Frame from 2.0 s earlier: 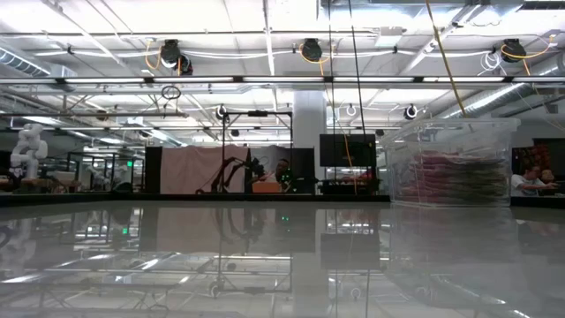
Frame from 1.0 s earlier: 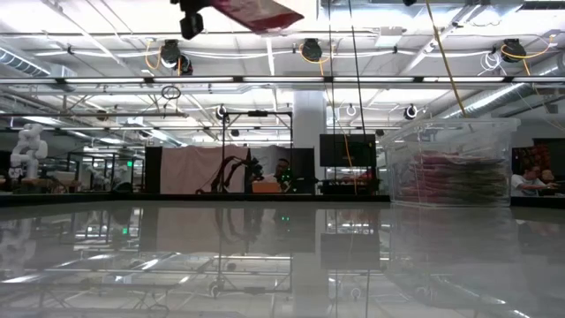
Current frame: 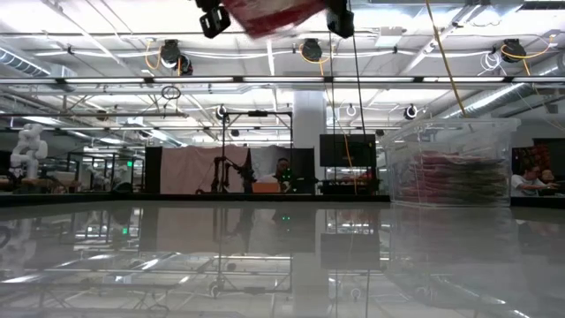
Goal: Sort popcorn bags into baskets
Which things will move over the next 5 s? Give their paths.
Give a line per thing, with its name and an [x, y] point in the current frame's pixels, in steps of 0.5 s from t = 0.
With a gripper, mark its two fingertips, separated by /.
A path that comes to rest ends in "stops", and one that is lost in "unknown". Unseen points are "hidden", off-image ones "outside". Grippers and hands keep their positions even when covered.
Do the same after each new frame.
red popcorn bag: [272, 11] [320, 26] [368, 42] [416, 59] [442, 92] [458, 125] [460, 137] [459, 145] [458, 153] stops
robot's left gripper: outside [263, 0]/outside [272, 26]/[275, 8] [270, 37]/[276, 13] [270, 33]/[276, 14] [274, 23]/[278, 3] [273, 25]/[278, 6] [273, 25]/[278, 7] [273, 26]/[278, 8] [268, 31]/[272, 13] [240, 33]/[242, 12]
robot's right gripper: outside [296, 3]/[297, 9] [333, 24]/[333, 25] [412, 48]/[412, 49] [439, 82]/[440, 82] [450, 117]/[451, 117] [455, 122]/[463, 124] [463, 121]/[477, 122] [433, 84]/[445, 92] [444, 37]/[457, 51] [433, 20]/[445, 40]

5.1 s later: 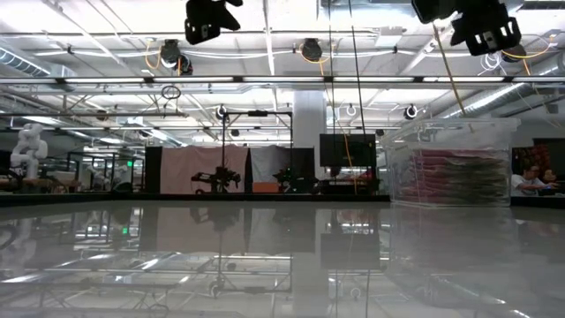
red popcorn bag: hidden hidden hidden hidden hidden hidden [526, 205] [437, 175] [396, 163] [370, 146] [335, 84]
robot's left gripper: [237, 30]/[239, 8] [230, 18]/outside outside outside [287, 2]/outside [293, 18]/outside [301, 41]/[316, 17] [303, 65]/[317, 47] [348, 126]/[373, 85] [371, 138]/[375, 130] [332, 60]/[333, 59]
robot's right gripper: [442, 18]/[453, 39] [510, 3]/[508, 31] [555, 31]/[529, 57] outside outside outside [481, 179]/[481, 179] [402, 125]/[402, 125] [391, 113]/[391, 113] [388, 98]/[388, 98] [414, 20]/[413, 29]

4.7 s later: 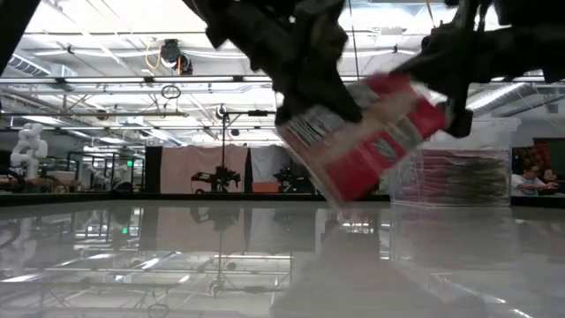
red popcorn bag: [358, 137] [320, 48] [300, 9] [291, 4] [276, 48] [284, 37] [287, 40] [287, 40] [294, 25] [297, 6] [293, 1]
robot's left gripper: [354, 122]/[355, 119] [320, 17]/[321, 16] outside outside [268, 44]/[267, 47] [278, 36]/[277, 38] [282, 37]/[281, 40] [285, 43]/[284, 46] [272, 6]/[276, 18] outside outside
robot's right gripper: [394, 74]/[394, 74] [418, 4]/[419, 20] outside/[413, 8] outside [351, 13]/[351, 34] [333, 32]/[332, 52] [327, 42]/[325, 60] [326, 50]/[326, 51] [336, 23]/[336, 23] outside outside

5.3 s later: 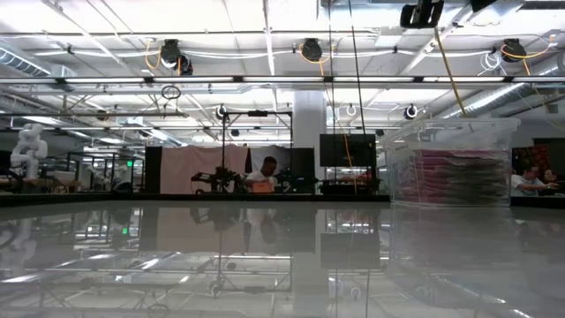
red popcorn bag: hidden hidden hidden hidden [389, 5] [364, 3] hidden hidden [325, 21] [341, 22] [357, 24]
robot's left gripper: outside outside outside outside outside outside outside [309, 12]/[309, 9] [314, 14]/[314, 12] [325, 21]/[326, 19] [333, 24]/[334, 20]
robot's right gripper: outside outside outside outside outside outside outside [367, 0]/[370, 18] [359, 4]/[361, 23] [359, 12]/[361, 32] [361, 17]/[361, 18]

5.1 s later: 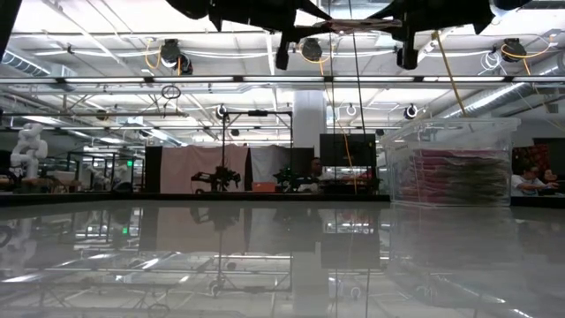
red popcorn bag: [360, 24] [387, 39] [417, 63] [449, 94] [470, 115] [477, 122] [483, 130] [450, 114] [447, 129] [456, 144] [457, 148]
robot's left gripper: [333, 28]/[335, 21] [319, 39]/[325, 17] [272, 45]/[279, 32] [257, 56]/[264, 47] stops
robot's right gripper: [363, 20]/[363, 22] [386, 27]/[386, 27] [429, 57]/[429, 57] [455, 91]/[456, 91] [464, 102]/[465, 102] [467, 105]/[478, 106] [481, 106]/[482, 106] [451, 91]/[451, 91] [447, 104]/[447, 104] [464, 123]/[469, 125] [439, 95]/[448, 101]

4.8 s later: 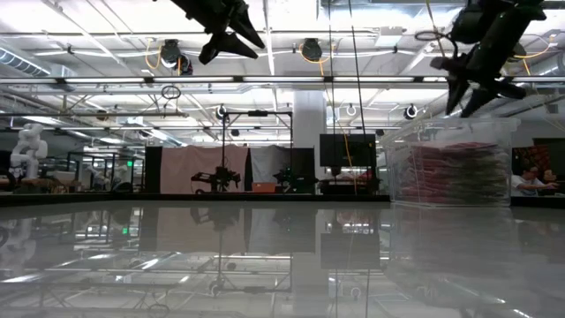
robot's left gripper: [257, 57]/[263, 47] [254, 59]/[259, 50] [256, 53]/[256, 52] [269, 41]/[269, 41] [220, 89]/[220, 88] [228, 84]/[229, 84] [195, 93]/[195, 93] [180, 98]/[180, 98] stops
robot's right gripper: [448, 114]/[460, 118] [430, 59]/[431, 61] [414, 6]/[414, 6] [399, 11]/[399, 11] [414, 39]/[414, 39] [427, 55]/[427, 55] [436, 51]/[436, 51] [432, 74]/[432, 74] [428, 82]/[428, 82] [438, 71]/[438, 71] [439, 80]/[439, 80]

